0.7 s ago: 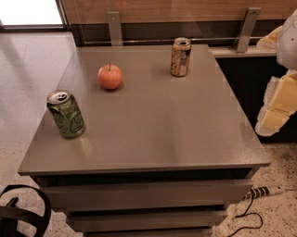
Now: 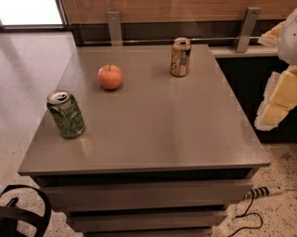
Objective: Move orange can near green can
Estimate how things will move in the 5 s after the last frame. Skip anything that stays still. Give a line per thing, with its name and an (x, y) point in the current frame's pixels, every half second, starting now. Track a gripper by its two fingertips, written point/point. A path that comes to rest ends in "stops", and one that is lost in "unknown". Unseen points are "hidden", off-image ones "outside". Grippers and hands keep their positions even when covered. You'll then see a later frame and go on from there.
robot gripper: (259, 127)/(259, 41) (244, 111)/(259, 40) (229, 95)/(259, 38) (213, 77)/(248, 32) (204, 64)/(240, 28) (196, 65)/(232, 31) (188, 67)/(223, 35) (175, 66)/(209, 38) (165, 63)/(195, 39) (162, 57)/(182, 41) (164, 53)/(176, 43)

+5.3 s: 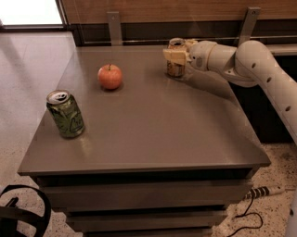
orange can: (176, 58) (174, 58) (171, 60) (165, 69) (151, 86) (139, 95) (130, 103) (123, 110) (115, 118) (114, 118) (112, 118)
robot gripper: (164, 53)/(175, 44) (162, 52)/(172, 43) (158, 55)/(169, 44) (151, 64)/(162, 51) (136, 81)/(148, 68) (122, 92)/(135, 75) (112, 101)/(125, 82) (104, 110)/(117, 89) (96, 119)/(109, 96) (94, 119)/(107, 96) (92, 121)/(107, 96)

